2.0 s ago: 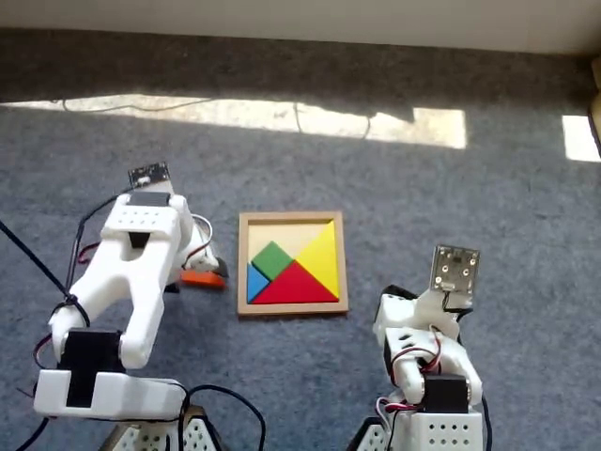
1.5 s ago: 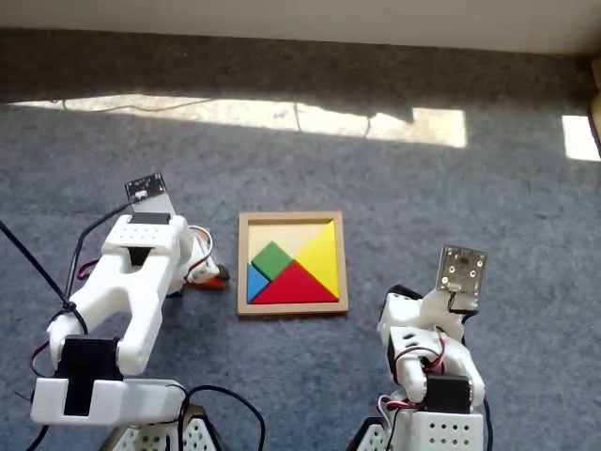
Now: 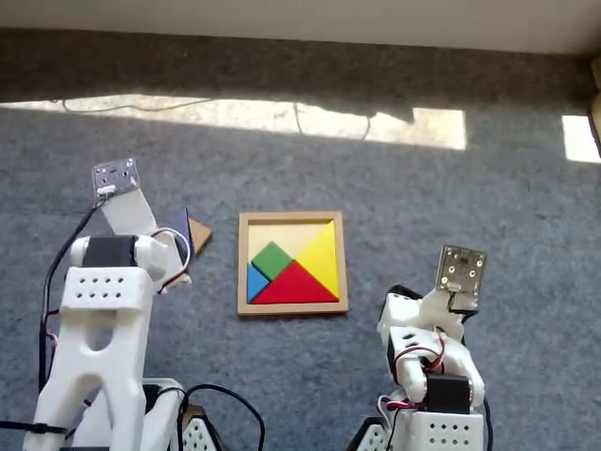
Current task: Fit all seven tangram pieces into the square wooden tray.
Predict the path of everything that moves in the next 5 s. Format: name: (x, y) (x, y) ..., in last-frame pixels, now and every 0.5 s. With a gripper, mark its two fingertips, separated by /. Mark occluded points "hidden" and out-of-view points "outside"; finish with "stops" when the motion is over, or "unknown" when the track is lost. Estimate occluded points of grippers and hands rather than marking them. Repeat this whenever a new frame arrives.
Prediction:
orange parallelogram piece: hidden (163, 257) (159, 260) (153, 256) (152, 249) (158, 239) (198, 220) (240, 208) (275, 241) (286, 278) (290, 303)
left gripper: (150, 284)/(178, 276) (141, 274)/(169, 265) (136, 274)/(186, 266) (127, 266)/(176, 251) (131, 255)/(170, 247) (142, 243)/(172, 242) (180, 221)/(202, 231) (220, 205)/(233, 227) (260, 232)/(265, 259) (276, 264)/(279, 294) (281, 272)/(287, 307)

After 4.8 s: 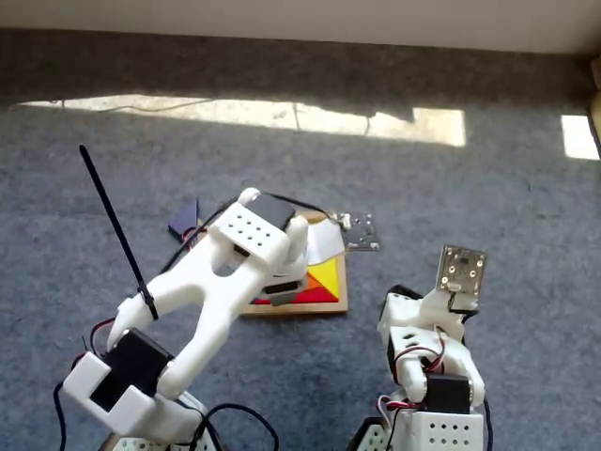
orange parallelogram piece: (290, 285) (290, 331) (290, 331) (292, 331) (293, 332) (295, 334) (296, 334) (295, 334) (294, 334) (291, 333) (288, 332)
left gripper: (280, 270)/(283, 302) (284, 274)/(293, 315) (286, 312)/(300, 339) (284, 321)/(297, 348) (283, 322)/(303, 357) (285, 322)/(301, 349) (285, 322)/(300, 349) stops
right gripper: (388, 299)/(396, 288) (388, 299)/(396, 288) (399, 295)/(408, 285) stops

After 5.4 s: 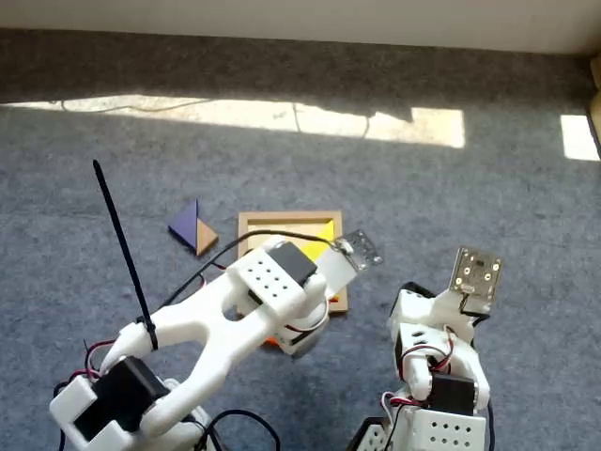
orange parallelogram piece: (287, 332) (287, 332) hidden hidden hidden (315, 260) (309, 251) (304, 242) (299, 233) (300, 230) (300, 228)
left gripper: (282, 323)/(296, 354) (282, 323)/(297, 352) (283, 318)/(297, 344) (284, 287)/(297, 313) (287, 264)/(300, 288) (290, 244)/(303, 266) (287, 238)/(300, 259) (283, 231)/(297, 252) (280, 225)/(294, 244) (285, 222)/(301, 243) (276, 204)/(296, 223)

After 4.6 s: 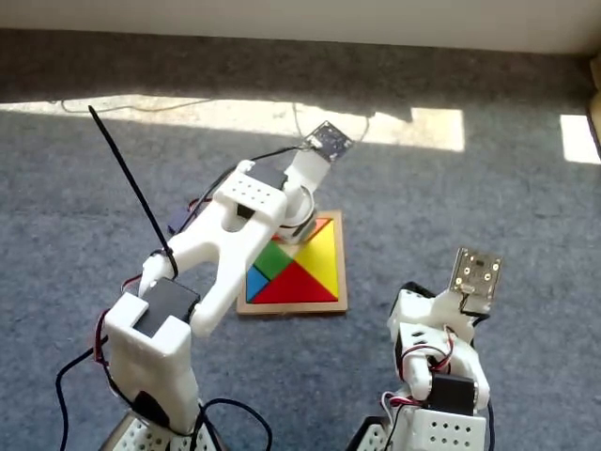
small tan triangle piece: hidden hidden (205, 236) (205, 236) (205, 236) (210, 240) (217, 241) (220, 239) stops
left gripper: (286, 222)/(302, 242) (273, 200)/(294, 218) (169, 193)/(221, 199) (180, 228)/(228, 243) (184, 228)/(218, 241) (198, 239)/(234, 258) (204, 237)/(232, 256) (205, 231)/(233, 248) (206, 231)/(235, 249) (207, 230)/(236, 246) (208, 228)/(237, 243)

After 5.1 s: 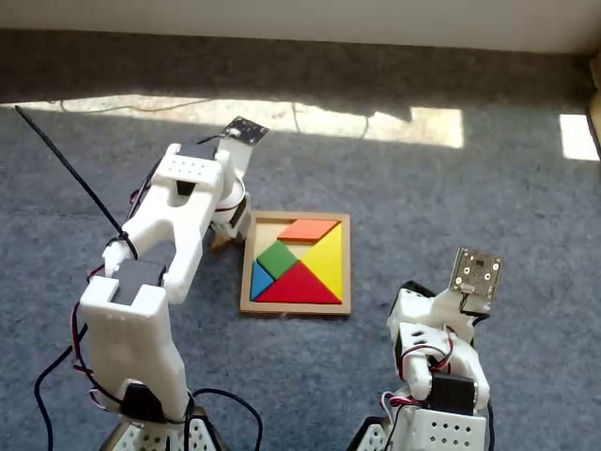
small tan triangle piece: (221, 237) (221, 234) hidden hidden (295, 243) stops
left gripper: (208, 228)/(238, 242) (217, 226)/(238, 239) (249, 227)/(263, 245) (288, 236)/(293, 258) (288, 235)/(296, 263) (276, 224)/(289, 247) (249, 212)/(269, 232) (194, 203)/(229, 221) (156, 216)/(199, 230) (160, 221)/(198, 231) (165, 225)/(199, 236)

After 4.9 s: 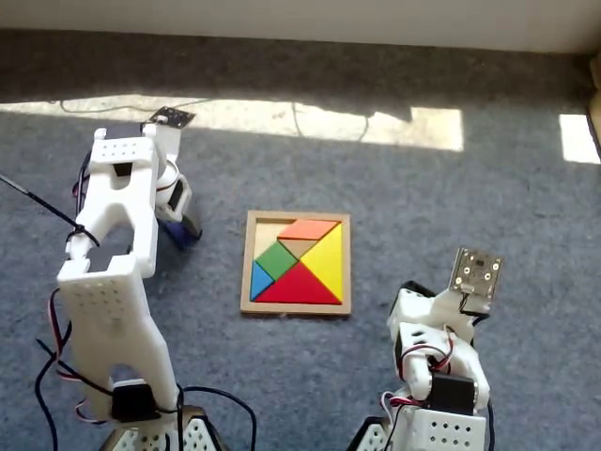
purple triangle piece: (181, 225) (184, 229) (209, 235) (247, 244) (230, 252) (231, 252) (230, 253) (231, 253) (239, 249) (246, 245) (264, 237)
left gripper: (163, 225)/(198, 236) (170, 225)/(201, 237) (197, 225)/(224, 239) (239, 225)/(262, 242) (235, 224)/(257, 241) (193, 236)/(235, 264) (206, 241)/(240, 268) (219, 243)/(245, 270) (227, 239)/(251, 265) (236, 235)/(256, 260) (256, 226)/(278, 250)

